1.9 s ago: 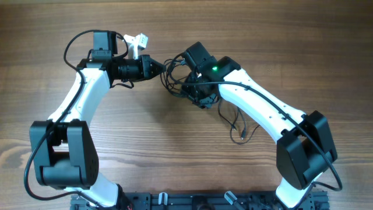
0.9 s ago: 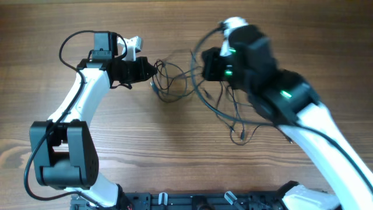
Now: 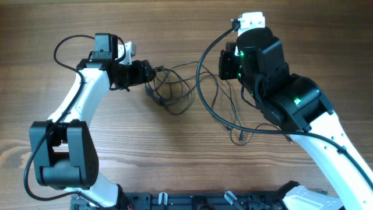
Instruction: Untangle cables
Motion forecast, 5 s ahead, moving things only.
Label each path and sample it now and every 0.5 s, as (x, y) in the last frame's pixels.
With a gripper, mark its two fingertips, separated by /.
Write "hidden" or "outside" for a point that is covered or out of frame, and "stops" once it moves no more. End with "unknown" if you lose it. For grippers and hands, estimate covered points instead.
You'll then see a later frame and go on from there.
long thin black cable: (219, 101) (220, 101) (224, 101) (223, 103) (222, 104) (220, 101) (220, 98) (243, 95) (248, 93) (228, 99) (220, 101)
thick black cable: (186, 94) (188, 96) (195, 99) (195, 99) (195, 99) (185, 98) (166, 95) (135, 97) (132, 98) (154, 95) (156, 92)
short thin black cable: (188, 86) (189, 88) (192, 92) (192, 93) (192, 95) (185, 92) (182, 86) (199, 89) (209, 91) (199, 83) (191, 84)
robot's left gripper: (137, 79)/(155, 74) (150, 76)/(163, 71) (166, 82)/(166, 82) (160, 67)/(161, 67) (160, 86)/(168, 84) (142, 104)/(142, 104) (109, 95)/(109, 95) (58, 112)/(58, 112) (72, 104)/(72, 104) (116, 90)/(131, 77) (143, 74)/(163, 64)
robot's right gripper: (228, 45)/(228, 45) (214, 48)/(228, 46) (198, 60)/(213, 57) (179, 78)/(191, 76) (178, 92)/(184, 92) (192, 88)/(192, 88) (230, 79)/(230, 79) (288, 75)/(288, 75) (276, 72)/(276, 72) (219, 84)/(220, 84) (192, 84)/(201, 85)

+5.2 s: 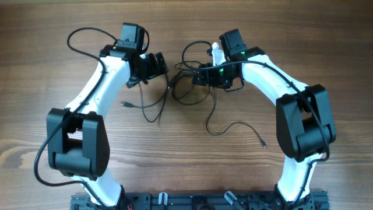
long thin black cable: (217, 101) (217, 101) (220, 98) (222, 96) (222, 96) (217, 92) (211, 89) stops
short thin black cable: (188, 85) (188, 85) (191, 85) (194, 86) (195, 86) (183, 62) (161, 41) (135, 54) (154, 63) (162, 73) (170, 83)
robot's left gripper: (139, 79)/(163, 69) (122, 59)/(150, 48) (168, 81)/(189, 78) (197, 91)/(213, 93) (200, 95)/(200, 95) (174, 46)/(174, 46) (115, 10)/(115, 10) (102, 19)/(103, 18) (145, 29)/(147, 29) (138, 58)/(168, 57) (108, 63)/(135, 50)
robot's right gripper: (194, 82)/(209, 84) (192, 79)/(212, 82) (193, 64)/(208, 68) (221, 65)/(242, 74) (223, 69)/(245, 78) (214, 74)/(236, 81) (193, 81)/(216, 84) (192, 82)/(214, 84) (192, 79)/(215, 80) (203, 74)/(227, 76) (191, 59)/(215, 57)

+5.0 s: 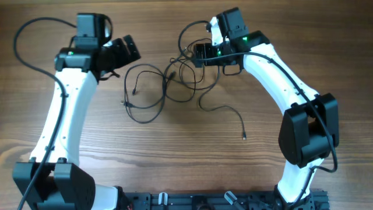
long thin black cable: (211, 86) (211, 86) (211, 86) (211, 86) (211, 86) (211, 86) (211, 86) (211, 86) (210, 87) (208, 91) (204, 94)
robot's left gripper: (108, 63)/(135, 50) (99, 67)/(125, 53) stops
robot's right gripper: (191, 59)/(215, 57) (191, 65)/(214, 61) (201, 64)/(222, 63) (200, 64)/(224, 63) (190, 51)/(212, 46) (180, 60)/(203, 54) (155, 94)/(172, 79) (173, 71)/(191, 55) (182, 61)/(198, 45) (197, 57)/(198, 57) (169, 65)/(169, 65)

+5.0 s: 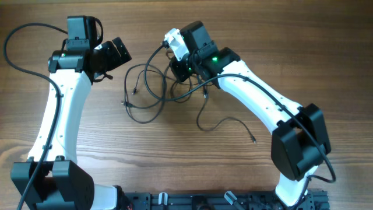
long thin black cable: (205, 95) (184, 79) (163, 59) (192, 49) (239, 37) (288, 43) (297, 51) (306, 59) (313, 65) (319, 69) (324, 73)
robot's right gripper: (171, 64)/(171, 64) (151, 43)/(151, 43) (147, 22)/(148, 21) outside outside outside outside (328, 40)/(329, 40) (280, 41)/(281, 42) (300, 57)/(302, 58) (297, 58)/(316, 64)

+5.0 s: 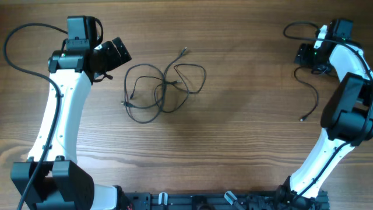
long thin black cable: (324, 73) (328, 67) stops
thick black cable: (150, 90) (150, 90) (150, 90) (150, 90) (150, 90) (151, 88) (153, 83) (155, 79) (159, 85) (160, 92) (160, 93)
short thin black cable: (173, 86) (173, 86) (173, 86) (173, 86) (173, 86) (169, 85) (163, 82) (159, 81) (162, 86) (166, 90) (168, 90)
robot's left gripper: (99, 67)/(125, 53) (99, 67)/(125, 53) (99, 67)/(125, 53) (99, 67)/(125, 53) (99, 67)/(125, 53) (99, 67)/(125, 53) (99, 67)/(125, 53) (99, 67)/(125, 53) (99, 67)/(125, 53) (99, 67)/(125, 53) (104, 53)/(126, 40)
robot's right gripper: (297, 57)/(316, 63) (277, 38)/(290, 40) (187, 70)/(194, 67) (157, 89)/(157, 89) (161, 92)/(168, 91) (162, 97)/(165, 97) (162, 90)/(162, 90) (156, 65)/(157, 64) (162, 65)/(162, 65) (168, 81)/(168, 81) (164, 74)/(164, 74)

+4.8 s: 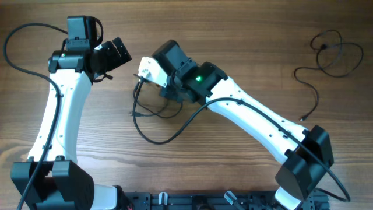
thick black cable: (160, 93) (159, 93) (161, 95) (169, 103) (173, 106) (173, 106) (172, 105) (172, 104) (171, 103) (171, 104) (166, 94)
short thin black cable: (167, 91) (169, 88) (171, 90) (173, 92) (174, 93) (174, 93) (174, 93) (174, 93) (173, 92) (173, 92) (176, 88)
robot's left gripper: (99, 67)/(125, 53) (140, 52)/(140, 51) (162, 78)/(167, 73) (164, 84)/(166, 82) (144, 93)/(151, 89) (135, 82)/(159, 69) (134, 80)/(157, 68) (134, 80)/(157, 67) (134, 79)/(157, 66) (134, 78)/(157, 66) (139, 78)/(160, 64)
robot's right gripper: (164, 79)/(165, 79) (165, 71)/(165, 71) (163, 72)/(163, 72) (173, 64)/(173, 63) (177, 62)/(182, 59) (188, 97)/(199, 91) (193, 106)/(200, 98) (194, 104)/(199, 96) (192, 97)/(196, 88) (200, 96)/(201, 96) (196, 82)/(196, 82)

